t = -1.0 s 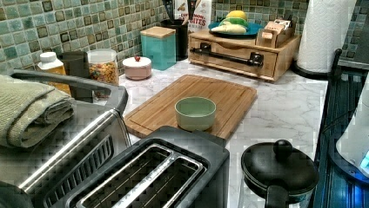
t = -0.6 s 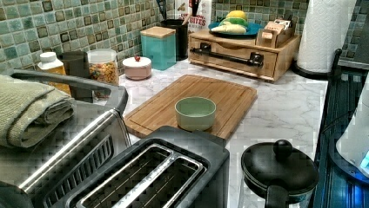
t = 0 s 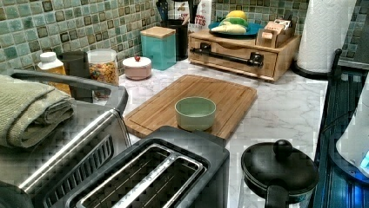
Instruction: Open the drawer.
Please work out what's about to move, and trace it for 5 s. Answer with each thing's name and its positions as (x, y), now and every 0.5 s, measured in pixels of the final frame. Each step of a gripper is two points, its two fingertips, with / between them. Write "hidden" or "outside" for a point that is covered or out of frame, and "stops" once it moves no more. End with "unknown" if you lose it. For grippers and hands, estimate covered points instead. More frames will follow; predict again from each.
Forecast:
black robot gripper: (166, 25)/(193, 24) (185, 41)/(206, 32) (197, 43)/(215, 34) (209, 45)/(225, 36) (211, 47)/(227, 38) (211, 52)/(227, 44) (210, 58)/(225, 51) (209, 63)/(224, 56) (206, 68)/(223, 60) (205, 70)/(221, 61) (199, 74)/(217, 64)

